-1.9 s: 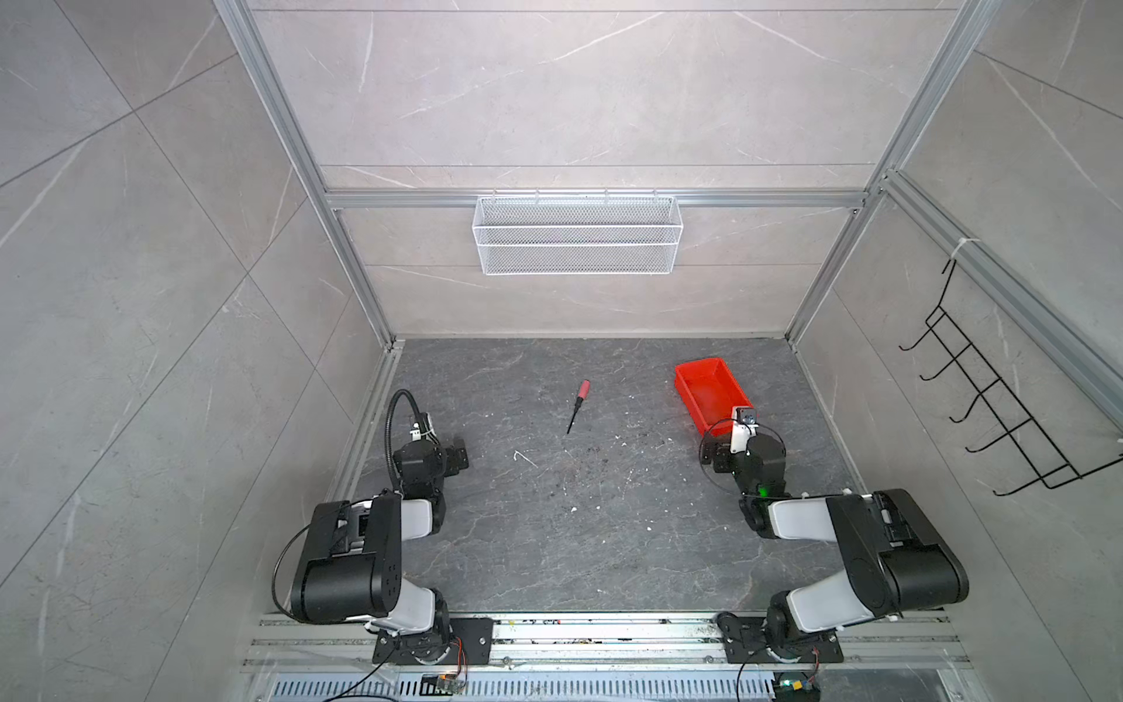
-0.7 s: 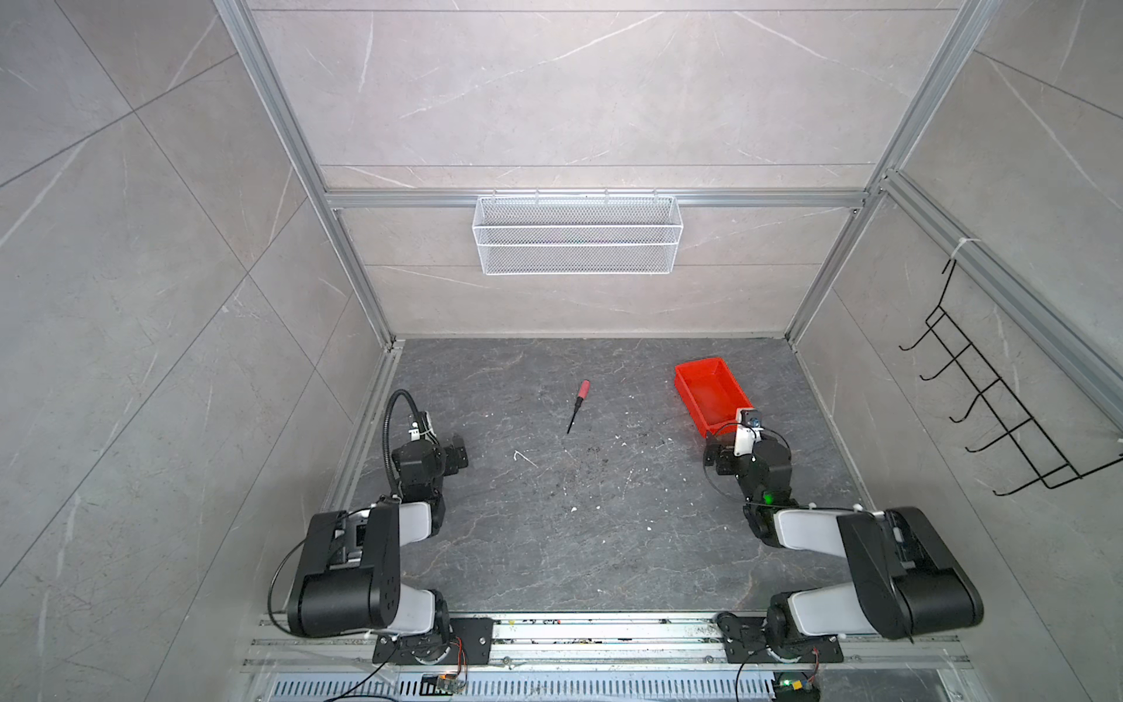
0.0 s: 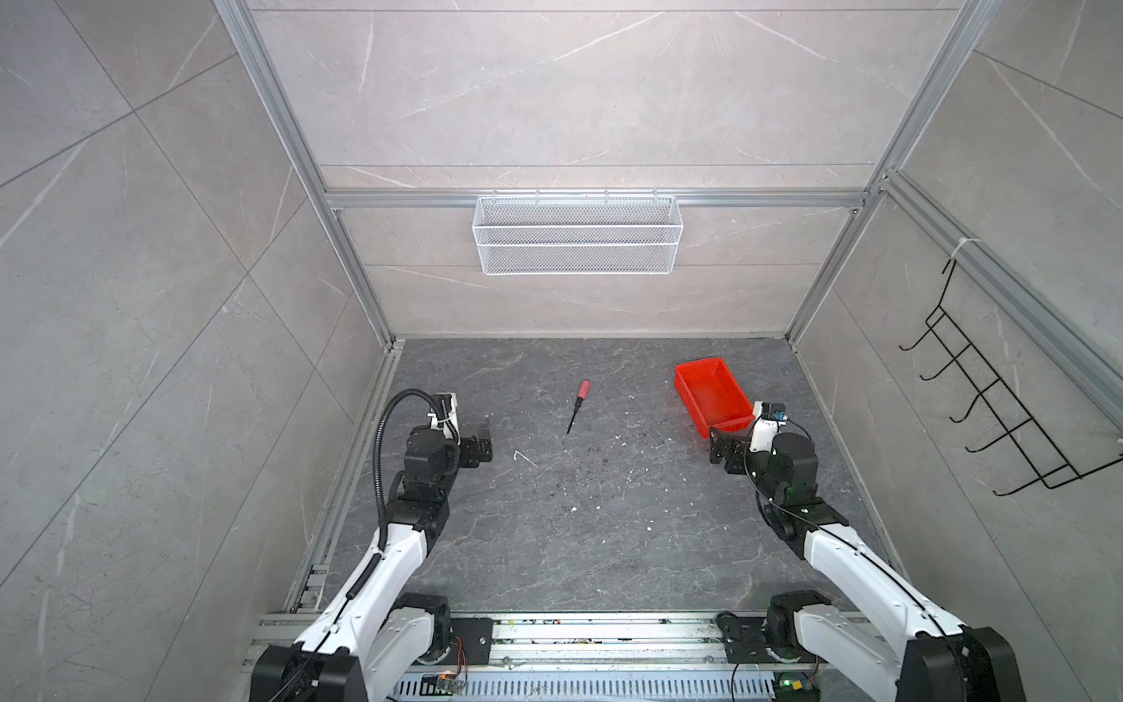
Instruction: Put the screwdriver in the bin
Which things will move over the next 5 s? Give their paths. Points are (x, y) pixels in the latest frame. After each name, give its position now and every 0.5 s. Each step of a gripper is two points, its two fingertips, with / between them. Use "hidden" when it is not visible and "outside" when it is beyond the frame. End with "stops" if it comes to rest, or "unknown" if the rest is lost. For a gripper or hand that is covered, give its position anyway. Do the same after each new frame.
red-handled screwdriver: (577, 405) (577, 405) (577, 405) (577, 405) (577, 405) (577, 405) (579, 406) (584, 406) (589, 407) (597, 407) (607, 409)
left gripper: (486, 421)/(486, 421) (505, 441)/(505, 441) (517, 460)/(517, 460) (525, 471)/(525, 471) (525, 471)/(525, 471) (526, 472)/(526, 472) (526, 472)/(526, 472) (526, 472)/(526, 472) (526, 472)/(526, 472) (526, 472)/(526, 472) (538, 468)/(538, 468)
right gripper: (712, 426)/(712, 426) (660, 425)/(665, 421) (606, 414)/(615, 405) (563, 406)/(574, 395) (544, 402)/(560, 393) (555, 402)/(576, 399) (565, 402)/(584, 402) (574, 403)/(589, 403) (583, 403)/(593, 403) (591, 404)/(600, 404) (602, 405)/(610, 404)

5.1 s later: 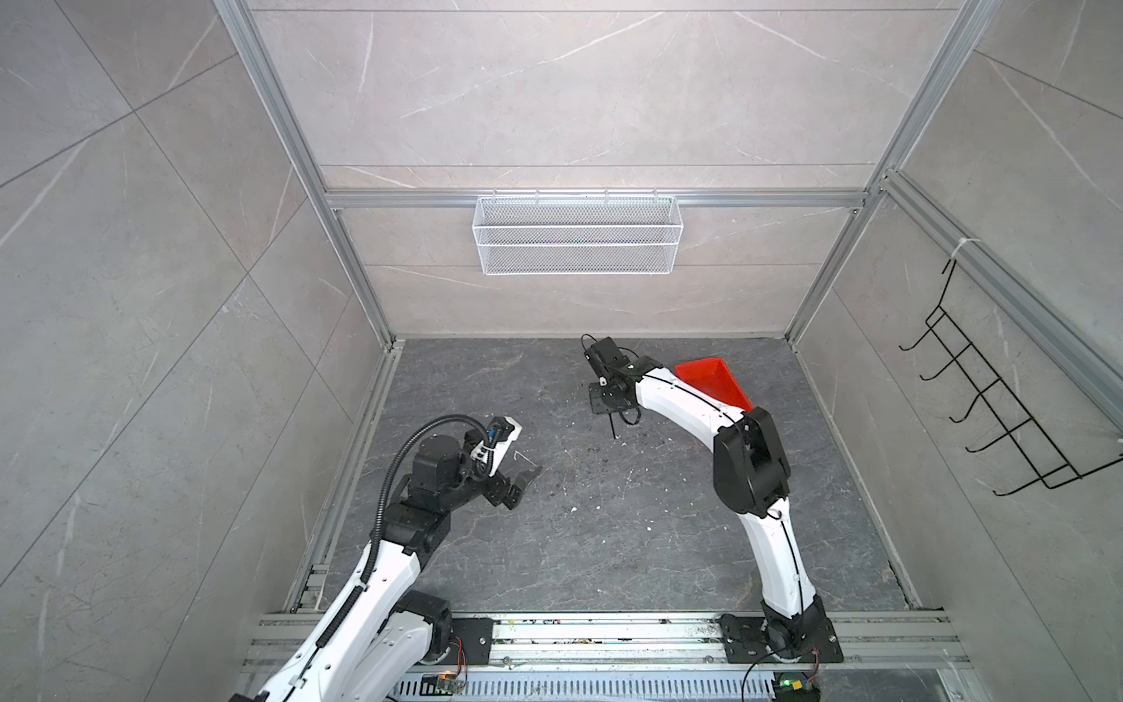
red-handled screwdriver: (609, 409) (632, 411) (662, 419) (685, 414) (716, 404) (725, 390) (723, 379) (720, 387) (716, 392) stops
left gripper: (540, 467)/(540, 467) (588, 467)/(588, 467) (611, 463)/(611, 463) (618, 459)/(618, 459) (643, 448)/(643, 448) (659, 442)/(659, 442) (669, 439)/(669, 439) (669, 439)/(669, 439) (662, 440)/(662, 440) (607, 433)/(607, 433) (526, 427)/(526, 427)
right gripper: (604, 405)/(612, 404) (625, 405)/(633, 404) (654, 414)/(663, 412) (679, 408)/(688, 407) (711, 399)/(720, 397) (721, 386)/(729, 384) (719, 376)/(728, 374) (716, 382)/(724, 380) (708, 382)/(719, 376) (711, 394)/(722, 386) (721, 414)/(731, 408)

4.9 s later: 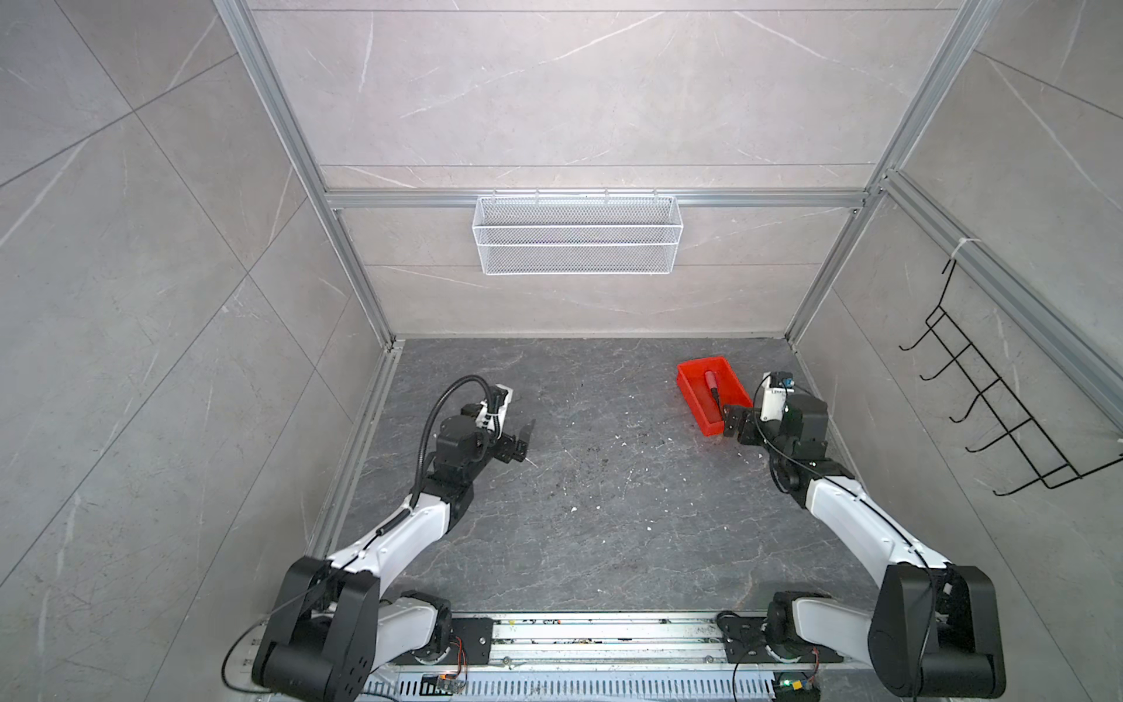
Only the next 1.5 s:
left gripper: (533, 423)/(533, 423) (475, 449)/(475, 449) (467, 444)/(467, 444) (467, 439)/(467, 439)
right gripper: (721, 412)/(732, 405) (721, 426)/(728, 423) (707, 433)/(711, 432) (707, 433)/(707, 433)

